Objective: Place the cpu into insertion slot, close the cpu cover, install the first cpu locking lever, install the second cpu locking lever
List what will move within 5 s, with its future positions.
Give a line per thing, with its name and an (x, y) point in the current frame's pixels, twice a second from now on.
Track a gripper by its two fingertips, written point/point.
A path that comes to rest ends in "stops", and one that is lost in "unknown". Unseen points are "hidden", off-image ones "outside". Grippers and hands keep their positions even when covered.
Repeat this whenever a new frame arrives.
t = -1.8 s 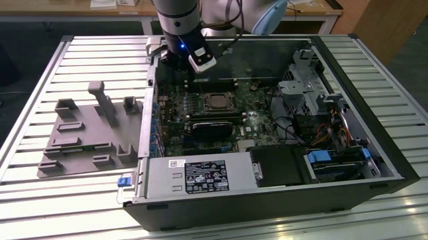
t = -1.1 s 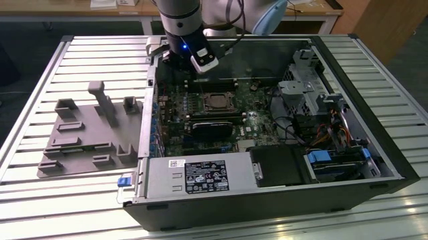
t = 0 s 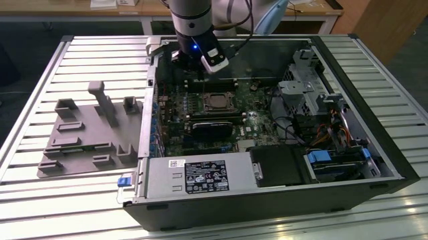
metal cpu locking lever: (204, 87) (205, 87) (209, 87) (215, 88) stops
gripper: (201, 80)/(201, 80) (203, 80)/(203, 80) (204, 80)/(204, 80) (205, 80)/(205, 80) (205, 80)/(205, 80) (207, 81)/(207, 81) (208, 81)/(208, 81) stops

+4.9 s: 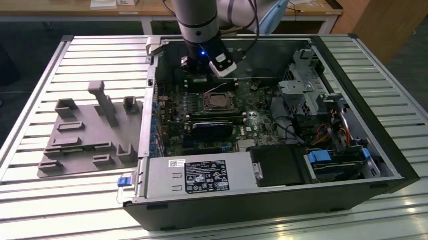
gripper: (211, 83)/(211, 83) (212, 83)/(212, 83) (214, 83)/(214, 83) (217, 83)/(217, 83) (218, 84)/(218, 84) (218, 84)/(218, 85) (218, 85)/(218, 85) stops

